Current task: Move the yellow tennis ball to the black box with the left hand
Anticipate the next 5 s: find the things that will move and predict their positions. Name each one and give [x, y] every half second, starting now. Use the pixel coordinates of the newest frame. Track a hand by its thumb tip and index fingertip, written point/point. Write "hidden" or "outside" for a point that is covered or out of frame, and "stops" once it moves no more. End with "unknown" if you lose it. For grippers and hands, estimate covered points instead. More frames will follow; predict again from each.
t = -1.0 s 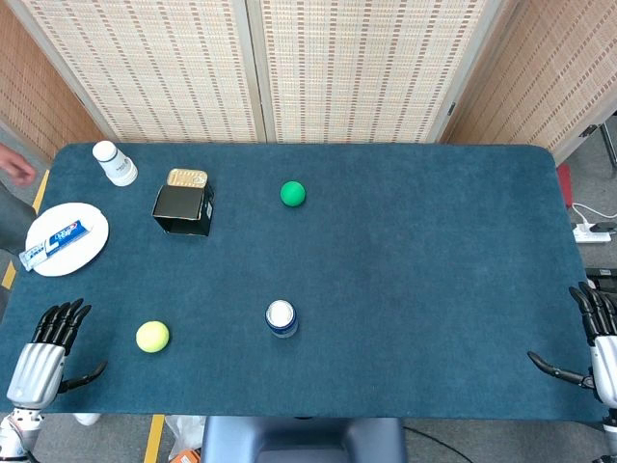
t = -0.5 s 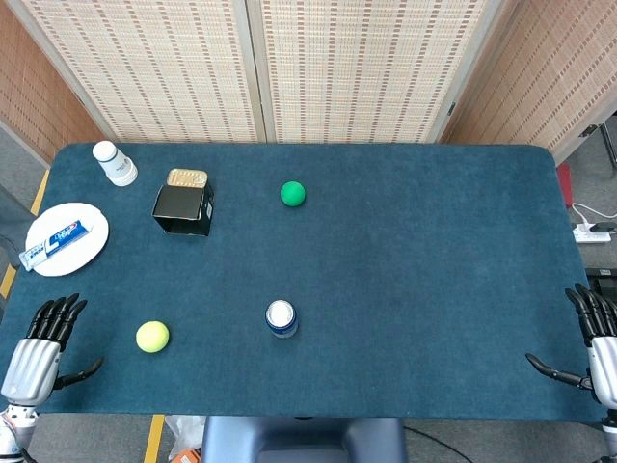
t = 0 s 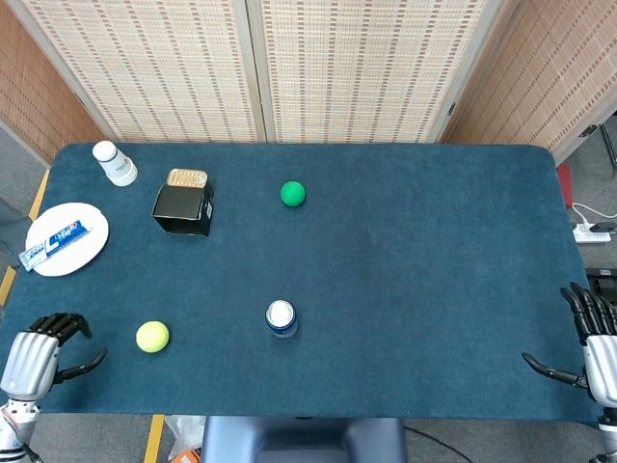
yellow tennis ball: [152, 337] [152, 337] [152, 337] [152, 337] [154, 329] [169, 296] [176, 272] [181, 237] [179, 223] stops
left robot hand: [106, 350]/[91, 336] [87, 377]/[76, 385] [148, 392]/[139, 397] [161, 367]/[151, 373] [174, 352]/[163, 358] [183, 320]/[173, 325] [182, 287]/[172, 291] [198, 266]/[191, 240] [198, 257]/[189, 218] [199, 257]/[189, 218] [183, 253]/[173, 211]
right robot hand: [523, 354]/[561, 288] [528, 354]/[568, 288] [524, 357]/[560, 290] [525, 359]/[561, 291] [526, 358]/[562, 290] [523, 362]/[556, 294] [516, 359]/[549, 292] [514, 355]/[546, 290] [512, 355]/[544, 288] [514, 355]/[547, 288] [512, 359]/[541, 291]

